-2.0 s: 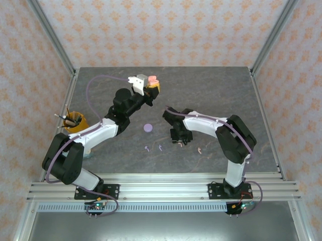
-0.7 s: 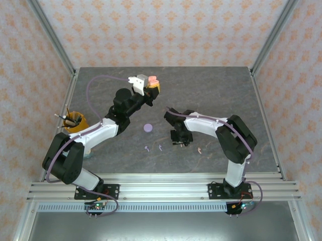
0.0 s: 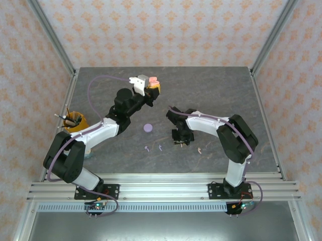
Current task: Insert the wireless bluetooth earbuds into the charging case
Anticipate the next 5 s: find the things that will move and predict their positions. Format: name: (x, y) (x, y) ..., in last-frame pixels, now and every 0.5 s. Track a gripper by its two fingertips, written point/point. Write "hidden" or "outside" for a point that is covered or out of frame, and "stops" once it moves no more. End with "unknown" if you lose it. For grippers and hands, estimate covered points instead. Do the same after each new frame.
pink charging case: (154, 82) (154, 82) (158, 83) (163, 86) (173, 82) (176, 74) (177, 71) stops
pink earbud: (181, 145) (182, 145) hidden hidden hidden hidden hidden hidden hidden hidden (176, 72)
robot's left gripper: (155, 84)/(158, 85) (156, 84)/(159, 85) (160, 86)/(163, 87) (165, 89)/(168, 91) (177, 86)/(179, 89) (179, 75)/(182, 78) (180, 73)/(183, 76) (181, 70)/(183, 73) (181, 70)/(184, 73) (182, 71)/(184, 74) (180, 74)/(182, 77)
robot's right gripper: (179, 143)/(183, 143) (180, 143)/(183, 143) (186, 136)/(188, 136) (191, 102)/(194, 103) (190, 70)/(193, 70) (180, 67)/(183, 67) (179, 66)/(182, 66) (178, 67)/(180, 67) (176, 69)/(180, 68) (175, 68)/(184, 67) (205, 69)/(215, 73)

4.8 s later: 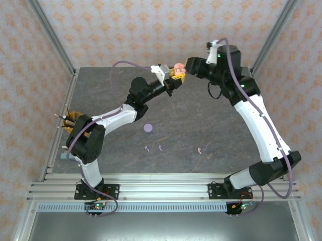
pink charging case: (180, 69) (175, 73) (171, 76) (171, 76) (171, 76) (171, 76) (171, 76) (171, 76) (171, 75) (173, 72) (174, 69)
pink earbud: (178, 70) (173, 74) (169, 77) (169, 77) (169, 77) (169, 77) (169, 77) (169, 77) (169, 76) (171, 73) (172, 71)
robot's left gripper: (182, 71)/(184, 74) (175, 74)/(177, 77) (173, 77)/(175, 80) (173, 77)/(175, 80) (173, 77)/(175, 80) (173, 78)/(175, 81) (173, 78)/(175, 81) (173, 78)/(175, 81) (173, 78)/(175, 81) (173, 77)/(176, 80) (176, 72)/(178, 76)
robot's right gripper: (188, 62)/(197, 64) (203, 112)/(211, 116) (197, 143)/(205, 145) (196, 147)/(203, 149) (197, 147)/(202, 149) (198, 149)/(203, 150) (198, 149)/(202, 150) (199, 149)/(201, 149) (198, 143)/(200, 143) (201, 97)/(203, 98) (199, 59)/(201, 61)

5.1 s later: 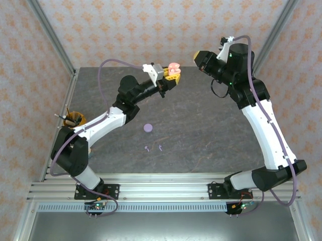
pink charging case: (174, 69) (176, 65) (177, 63) (177, 63) (177, 63) (177, 63) (177, 63) (177, 63) (179, 68) (183, 74) (185, 78)
pink earbud: (172, 70) (174, 67) (175, 65) (175, 64) (175, 64) (175, 64) (175, 64) (175, 64) (177, 69) (181, 75) hidden
pink earbud: hidden (184, 58) (183, 59) (181, 61) (180, 62) (180, 63) (180, 63) (180, 64) (182, 69) (185, 75) hidden
robot's left gripper: (177, 71)/(179, 74) (179, 67)/(181, 70) (179, 65)/(182, 68) (180, 64)/(182, 67) (180, 64)/(182, 67) (180, 65)/(182, 68) (180, 65)/(182, 68) (180, 65)/(182, 68) (180, 69)/(182, 72) (186, 78)/(188, 81) (187, 82)/(189, 84)
robot's right gripper: (196, 56)/(198, 57) (187, 53)/(188, 54) (184, 56)/(186, 57) (182, 57)/(184, 58) (181, 59)/(182, 60) (183, 60)/(184, 61) (181, 61)/(183, 62) (180, 62)/(188, 66) (192, 47)/(199, 52) (182, 63)/(185, 65) (191, 80)/(194, 81)

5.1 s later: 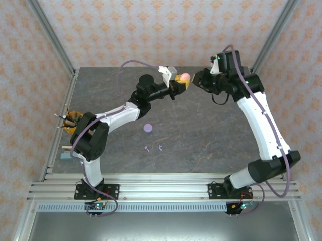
pink charging case: (185, 78) (191, 84) (191, 94) (192, 104) (192, 110) (192, 110) (192, 110) hidden (192, 110) stops
robot's left gripper: (187, 79)/(189, 81) (193, 87)/(195, 87) (197, 104)/(200, 103) (192, 113)/(195, 111) (182, 111)/(193, 107) (155, 82)/(173, 79) (118, 83)/(138, 79) (95, 98)/(112, 87) (97, 98)/(113, 87) (99, 100)/(114, 89) (100, 101)/(116, 90)
robot's right gripper: (194, 81)/(197, 83) (208, 98)/(212, 101) (209, 104)/(212, 107) (209, 104)/(214, 108) (209, 100)/(218, 107) (202, 101)/(212, 107) (167, 105)/(179, 107) (145, 121)/(159, 119) (144, 127)/(156, 124) (145, 130)/(156, 127) (145, 129)/(153, 128)

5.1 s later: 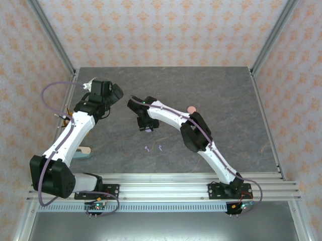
purple charging case: (148, 128) (157, 123) (160, 117) (163, 110) (164, 104) stops
robot's left gripper: (101, 102)/(116, 91) (107, 107)/(122, 97) (123, 110)/(135, 100) (142, 109)/(153, 102) (151, 110)/(159, 105) (156, 108)/(162, 104) (157, 107)/(163, 103) (159, 106)/(164, 103) (159, 105)/(164, 102) (161, 104)/(164, 102) (162, 103)/(164, 102)
robot's right gripper: (145, 129)/(153, 128) (152, 125)/(159, 124) (166, 116)/(172, 117) (166, 107)/(171, 111) (162, 100)/(167, 105) stops

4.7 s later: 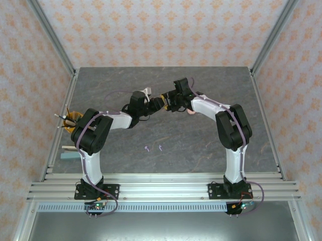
purple charging case: (165, 102) (165, 102) (165, 100) (167, 104) (168, 104) (169, 104) (157, 96) (150, 93) (147, 92) (148, 93) (150, 94)
robot's left gripper: (162, 103)/(164, 102) (162, 102)/(163, 101) (162, 102)/(163, 101) (166, 107)/(167, 106) (166, 105)/(167, 105) (166, 105)/(167, 104) (166, 103)/(166, 103) (145, 99)/(154, 94) (141, 88)/(153, 82) (144, 88)/(156, 82) (155, 99)/(167, 94)
robot's right gripper: (162, 99)/(164, 105) (163, 98)/(165, 104) (164, 98)/(167, 106) (179, 96)/(185, 103) (174, 100)/(181, 105) (173, 103)/(178, 107) (172, 105)/(177, 109) (174, 101)/(181, 106) (167, 101)/(176, 107) (169, 101)/(178, 106) (172, 101)/(181, 106)

